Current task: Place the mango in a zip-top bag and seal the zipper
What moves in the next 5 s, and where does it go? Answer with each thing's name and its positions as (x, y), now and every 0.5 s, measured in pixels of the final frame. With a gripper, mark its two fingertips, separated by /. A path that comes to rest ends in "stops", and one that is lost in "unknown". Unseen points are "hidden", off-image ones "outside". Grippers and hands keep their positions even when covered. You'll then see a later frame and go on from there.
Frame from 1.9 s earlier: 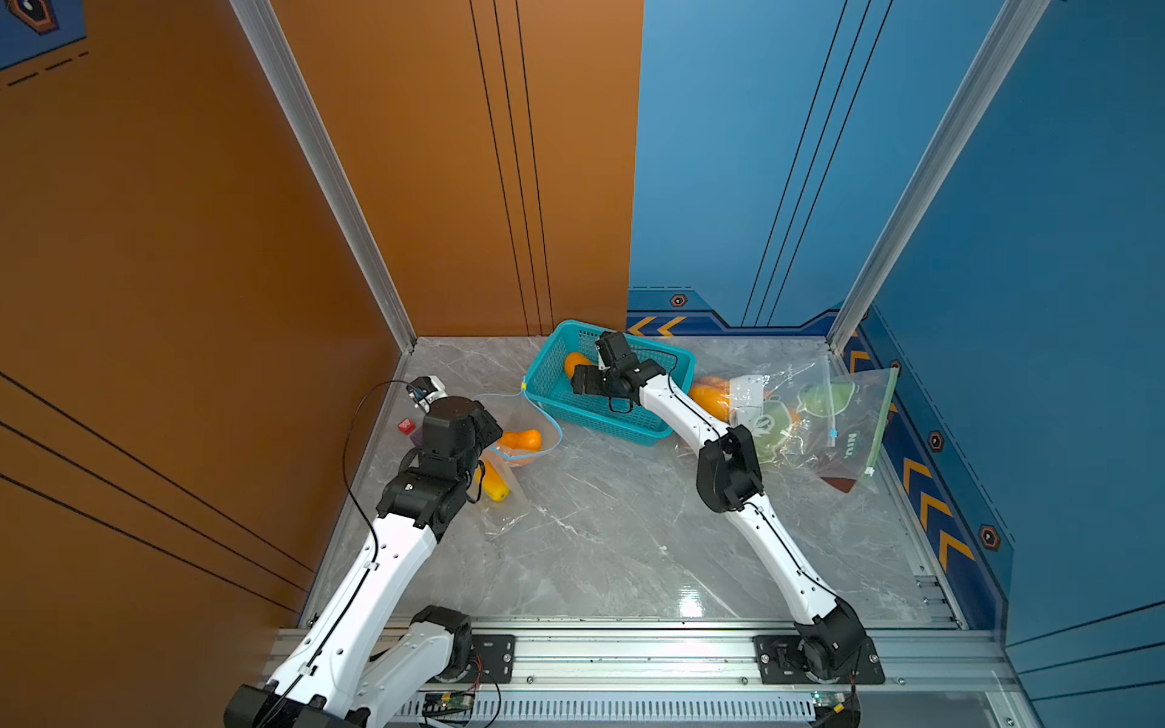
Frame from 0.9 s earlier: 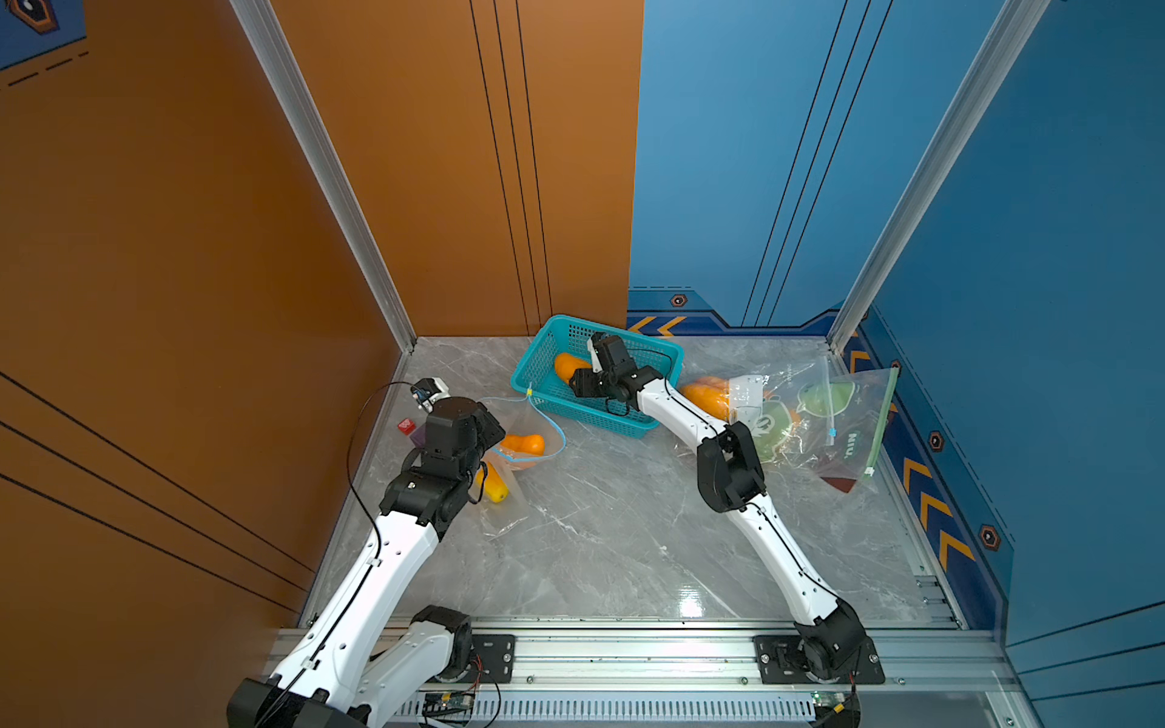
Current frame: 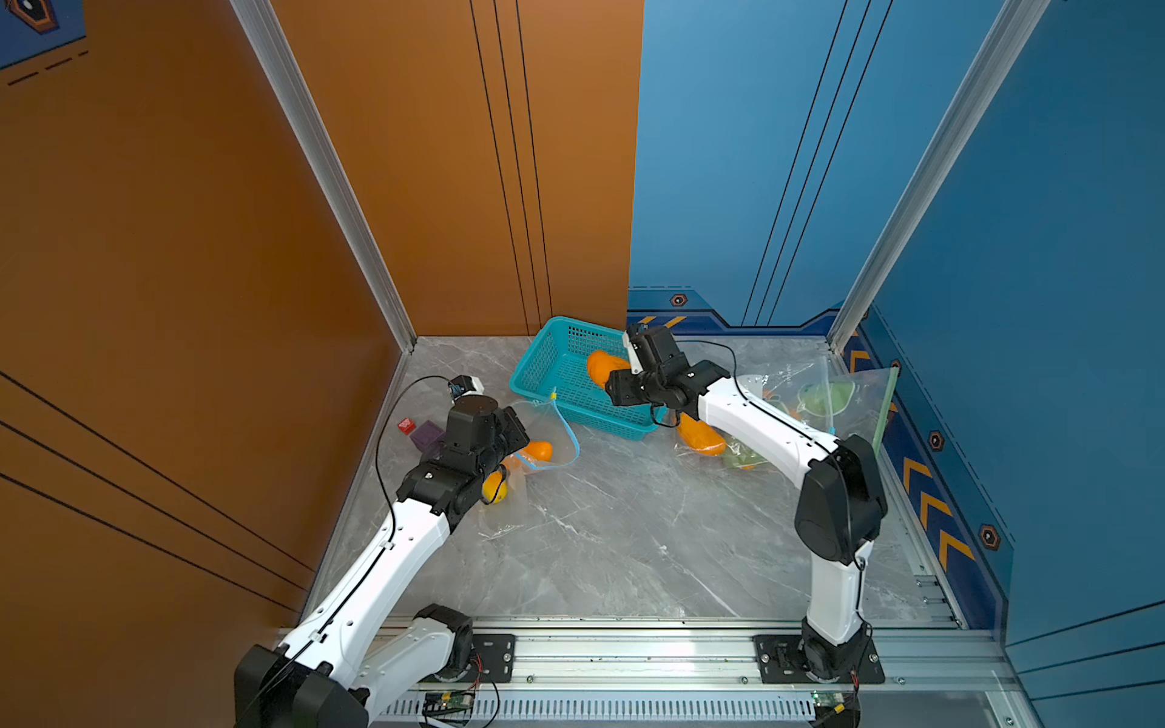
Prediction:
large orange mango: (608, 369) (599, 417) (586, 443) (576, 454) (562, 455) (535, 456) (553, 470) (606, 490) (633, 499) (653, 481) (654, 478)
clear blue-zipper bag with fruit: (524, 455) (533, 459) (544, 459) (552, 459) (556, 453) (563, 439) (581, 436) (624, 446) (641, 456) (641, 442) (639, 438)
robot's left gripper: (513, 419)/(513, 419) (545, 412)/(545, 411) (562, 405)/(562, 405) (566, 404)/(566, 404) (566, 401)/(566, 401) (564, 386)/(564, 386) (570, 384)/(570, 384) (617, 401)/(617, 401) (630, 399)/(630, 399) (632, 389)/(633, 389) (630, 380)/(630, 380)
robot's right gripper: (607, 388)/(634, 385) (607, 435)/(635, 424) (588, 471)/(614, 456) (568, 472)/(597, 455) (582, 447)/(616, 428) (631, 424)/(659, 413) (616, 431)/(617, 430) (657, 420)/(662, 419) (665, 404)/(696, 402) (710, 404)/(731, 388) (693, 413)/(701, 391)

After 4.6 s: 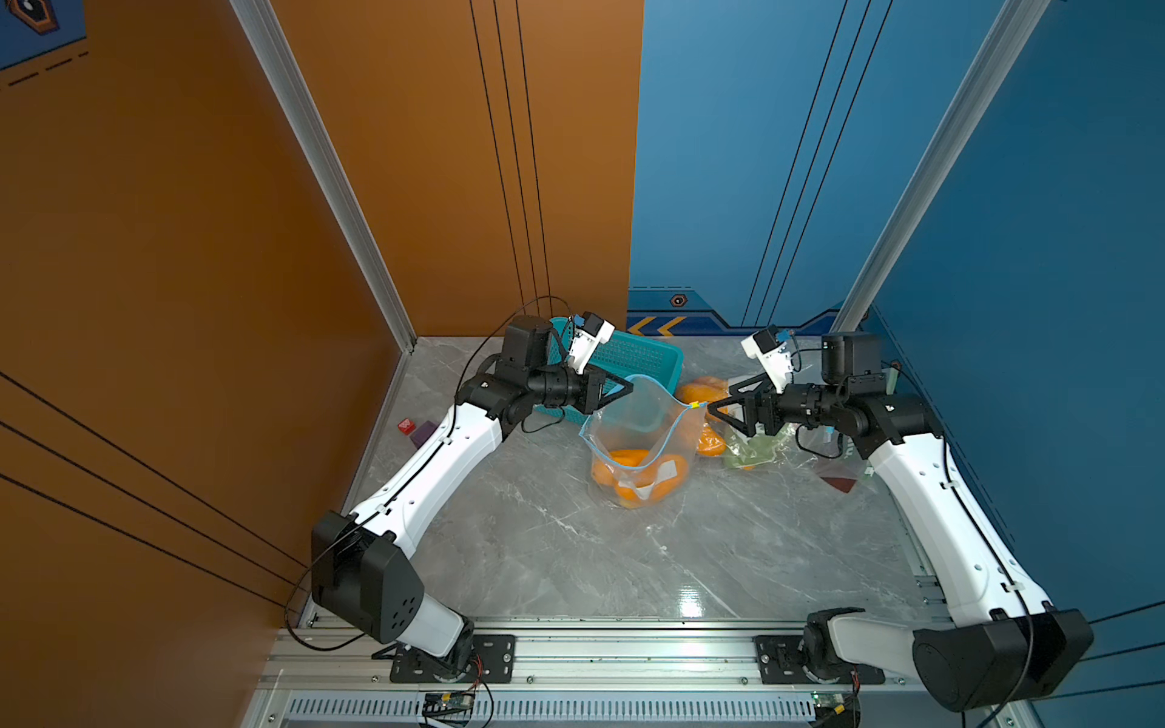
robot's left gripper: (632, 388)/(632, 388) (630, 380)/(630, 380) (626, 378)/(627, 378) (638, 365)/(667, 386) (684, 370)/(701, 396) (693, 372)/(700, 383) (692, 379)/(696, 386) (691, 386)/(692, 388) (668, 387)/(669, 389) (631, 392)/(632, 395) (585, 404)/(586, 406)
robot's right gripper: (709, 407)/(729, 391) (693, 412)/(700, 390) (685, 393)/(687, 388) (685, 389)/(686, 389) (686, 391)/(686, 390) (688, 394)/(688, 393) (689, 395)/(689, 394) (692, 400)/(692, 399) (701, 397)/(701, 397) (710, 397)/(710, 397) (714, 399)/(715, 399)

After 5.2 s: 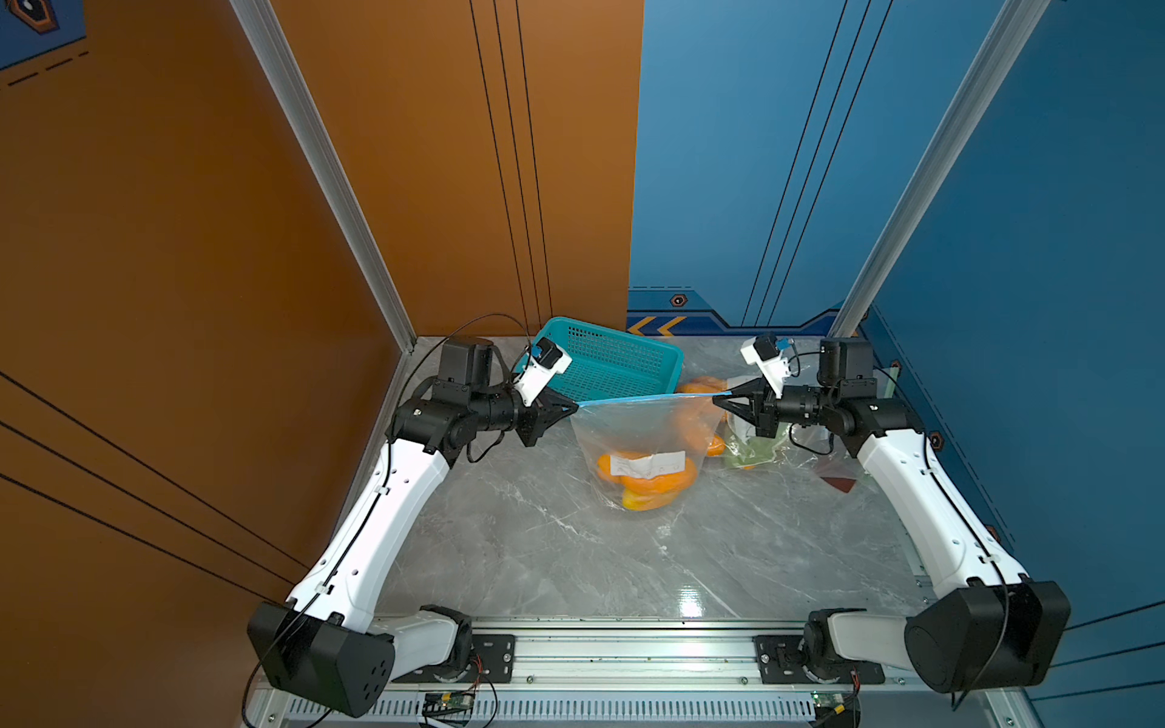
large orange mango: (661, 477) (657, 477) (638, 482) (636, 477) (627, 479) (617, 483) (612, 477) stops
clear blue-zipper bag with fruit: (644, 448) (643, 448) (631, 449) (623, 446) (608, 448) (596, 448) (592, 442) stops
robot's left gripper: (573, 405)/(574, 407) (572, 403)/(573, 405) (573, 400)/(574, 402) (574, 398)/(576, 400) (539, 401)/(542, 402) (518, 403)/(521, 403) (508, 363)/(532, 364) (447, 406)/(497, 397) (429, 476)/(477, 462) (428, 472)/(473, 460) (451, 447)/(493, 443)
robot's right gripper: (716, 399)/(716, 398) (715, 403)/(715, 402) (701, 413)/(729, 383) (683, 411)/(696, 394) (666, 403)/(667, 403) (643, 404)/(644, 404) (631, 378)/(660, 370) (701, 406)/(752, 401) (779, 475)/(832, 486) (788, 449)/(837, 462) (774, 441)/(819, 451)

